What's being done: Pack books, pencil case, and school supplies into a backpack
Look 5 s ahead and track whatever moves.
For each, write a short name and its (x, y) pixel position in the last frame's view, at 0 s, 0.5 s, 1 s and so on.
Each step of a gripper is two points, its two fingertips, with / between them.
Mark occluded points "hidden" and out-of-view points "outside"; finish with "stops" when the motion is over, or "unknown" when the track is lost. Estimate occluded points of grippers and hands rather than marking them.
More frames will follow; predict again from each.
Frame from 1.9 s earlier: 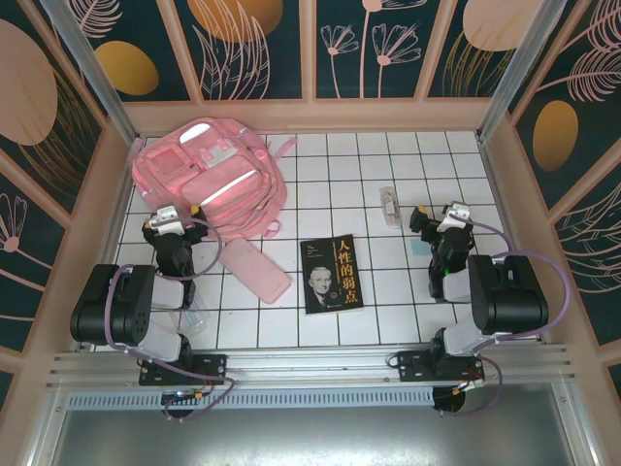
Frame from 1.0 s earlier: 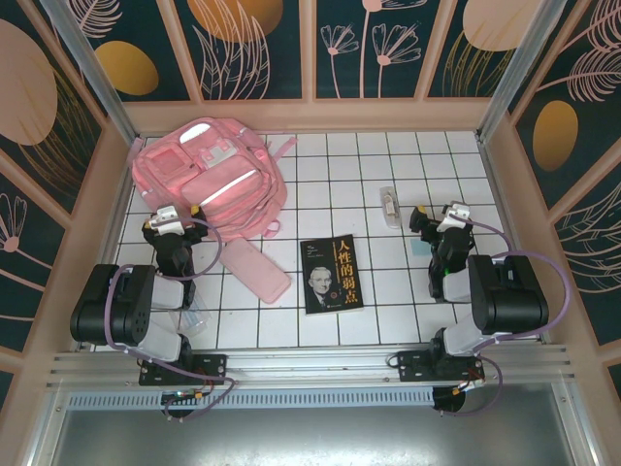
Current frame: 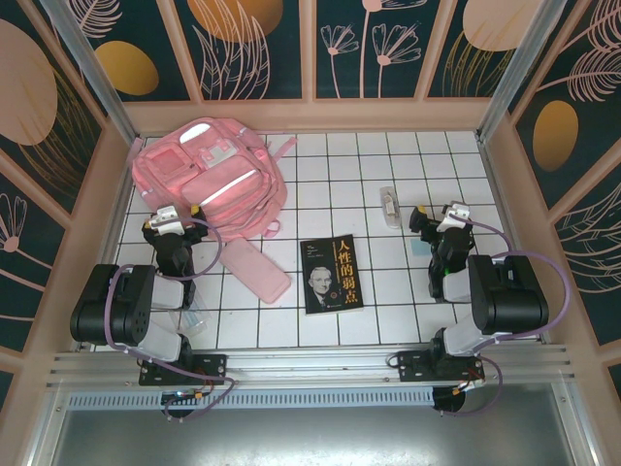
pink backpack: (210, 179) (210, 179) (210, 179) (211, 179) (212, 179) (214, 179) (232, 178) (282, 178) stops
robot's left gripper: (151, 217)/(185, 204) (151, 217)/(185, 204) (145, 185)/(177, 167) (164, 198)/(183, 172) (175, 201)/(183, 188) (180, 204)/(187, 195) (197, 197)/(207, 184) (236, 175)/(251, 160) (225, 166)/(251, 151) (270, 171)/(303, 169) (292, 180)/(316, 182)
robot's right gripper: (429, 204)/(463, 211) (432, 172)/(467, 180) (395, 149)/(427, 158) (346, 169)/(378, 170) (326, 164)/(354, 165) (261, 172)/(281, 173) (286, 174)/(287, 174) (309, 191)/(315, 193) (332, 176)/(346, 177) (362, 181)/(378, 184) (370, 191)/(386, 195)

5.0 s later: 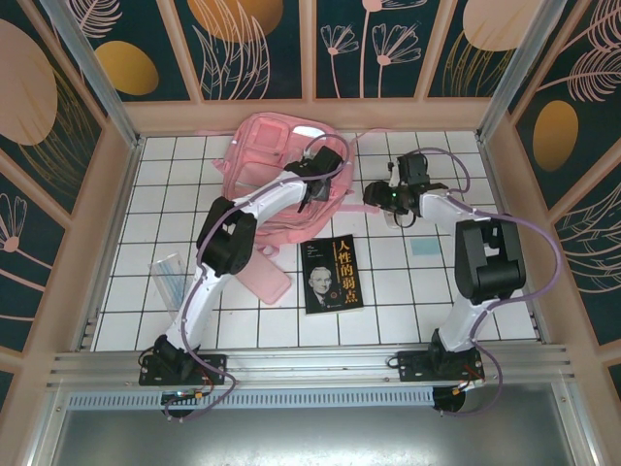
pink backpack: (287, 179) (287, 177) (290, 176) (292, 177) (292, 180) (294, 178) (296, 176) (299, 178) (302, 179) (302, 176) (298, 173)
robot's left gripper: (293, 180)/(316, 182) (304, 176)/(304, 176) (300, 143)/(300, 143) (300, 150)/(301, 150) (300, 149)/(300, 149) (305, 141)/(305, 141) (317, 146)/(318, 146) (320, 147)/(321, 147) (320, 148)/(320, 148) (321, 152)/(321, 152) (298, 135)/(318, 128)
robot's right gripper: (370, 191)/(386, 194) (361, 185)/(374, 184) (347, 179)/(357, 172) (341, 176)/(351, 167) (342, 173)/(342, 173) (343, 181)/(343, 181) (317, 209)/(317, 209) (301, 208)/(311, 206) (333, 197)/(354, 207) (329, 195)/(336, 201) (328, 188)/(329, 188)

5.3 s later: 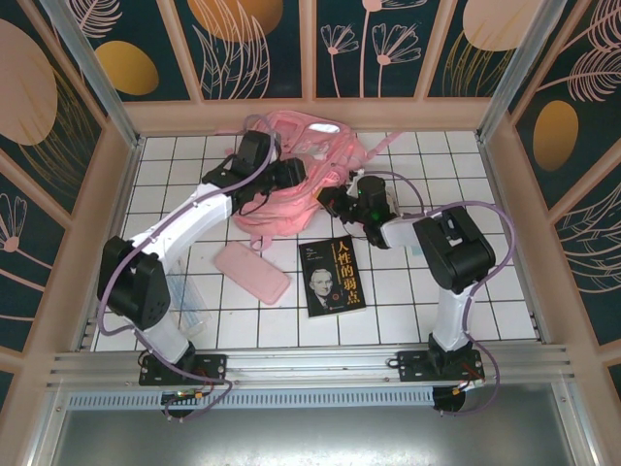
pink backpack: (295, 172) (291, 172) (290, 172) (290, 172) (291, 172) (291, 172) (290, 173) (288, 173) (282, 172) (278, 172) (275, 172)
robot's left gripper: (281, 167)/(298, 162) (280, 209)/(294, 206) (278, 216)/(289, 215) (280, 221)/(286, 221) (273, 218)/(273, 217) (273, 217)/(286, 213) (267, 220)/(282, 216) (268, 221)/(282, 216) (265, 222)/(279, 217) (262, 219)/(281, 212) (274, 219)/(290, 215)
robot's right gripper: (318, 188)/(319, 188) (314, 190)/(314, 190) (314, 192)/(314, 192) (314, 193)/(314, 193) (316, 192)/(316, 192) (318, 189)/(319, 190) (324, 175)/(335, 184) (315, 189)/(327, 199) (312, 191)/(312, 191) (305, 176)/(306, 176) (305, 171)/(305, 171)

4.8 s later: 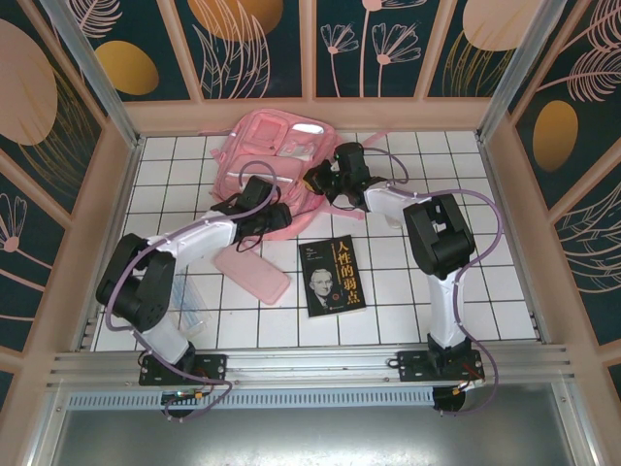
pink backpack: (275, 173) (275, 172) (275, 172) (278, 172) (288, 173) (297, 174) (311, 171) (325, 169) stops
robot's left gripper: (266, 215)/(283, 209) (274, 221)/(285, 219) (272, 222)/(283, 221) (275, 221)/(276, 221) (268, 222)/(269, 222) (254, 223)/(255, 223) (296, 206)/(296, 206) (343, 192)/(343, 192) (335, 210)/(336, 210) (279, 199)/(279, 199) (268, 174)/(269, 173)
robot's right gripper: (305, 172)/(305, 172) (304, 169)/(304, 170) (304, 169)/(304, 170) (307, 168)/(307, 168) (316, 173)/(317, 174) (334, 170)/(334, 171) (342, 149)/(358, 163) (357, 181)/(373, 202) (350, 201)/(352, 203) (354, 196)/(355, 198) (351, 190)/(353, 193)

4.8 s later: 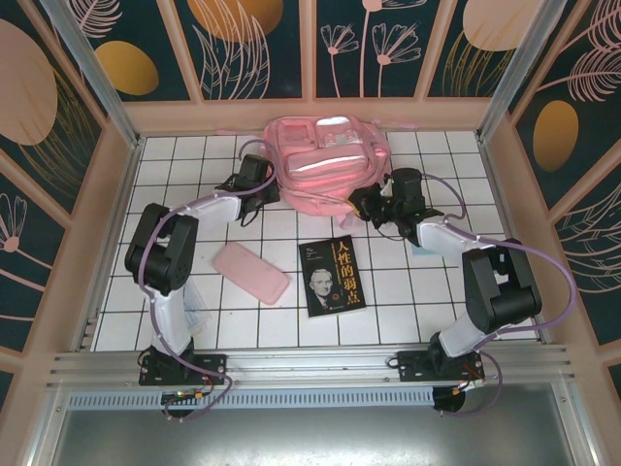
black book with portrait: (332, 276) (332, 276) (331, 276) (327, 278) (324, 279) (322, 278) (317, 264) (316, 233) (316, 211) (313, 212) (285, 187)
robot's left gripper: (264, 182)/(265, 182) (234, 195)/(256, 188) (253, 224)/(279, 215) (292, 248)/(312, 243) (295, 254)/(310, 249) (295, 254)/(310, 249) (271, 233)/(299, 224) (269, 209)/(291, 200) (290, 215)/(296, 201) (293, 208)/(293, 208) (269, 190)/(270, 188)
robot's right gripper: (351, 192)/(352, 194) (348, 187)/(355, 195) (357, 209)/(373, 217) (348, 257)/(365, 260) (334, 264)/(347, 267) (330, 263)/(334, 264) (325, 252)/(327, 253) (326, 208)/(327, 208) (325, 194)/(326, 194) (329, 199)/(330, 199) (332, 182)/(351, 195)

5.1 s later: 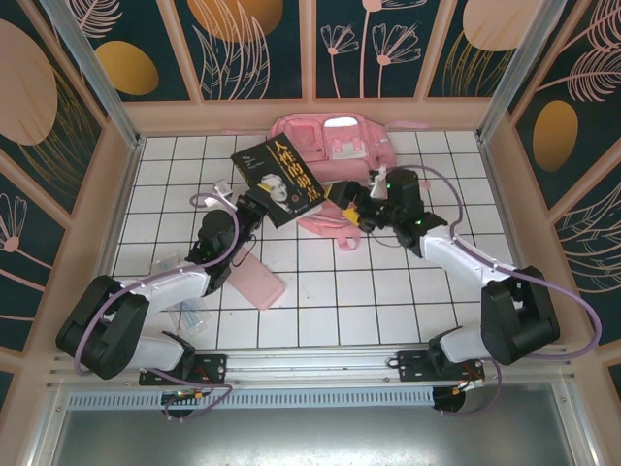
pink backpack: (331, 176) (331, 176) (331, 176) (331, 176) (331, 176) (331, 176) (331, 175) (337, 175) (342, 174) stops
black book with portrait: (278, 181) (283, 168) (291, 169) (369, 164) (432, 161) (429, 170) (429, 172) (444, 177) (391, 184) hidden hidden
robot's left gripper: (261, 184)/(262, 182) (265, 175)/(265, 173) (273, 177)/(273, 175) (307, 163)/(329, 159) (323, 177)/(342, 191) (322, 185)/(337, 202) (333, 194)/(333, 195) (336, 150)/(337, 150) (343, 132)/(344, 132) (345, 138)/(345, 138) (344, 130)/(345, 130)
robot's right gripper: (328, 188)/(345, 202) (301, 184)/(308, 200) (304, 178)/(305, 180) (402, 158)/(404, 161) (436, 171)/(439, 174) (433, 180)/(435, 182) (433, 180)/(434, 183) (452, 188)/(454, 191) (393, 196)/(395, 199) (343, 166)/(344, 168) (386, 147)/(399, 158)

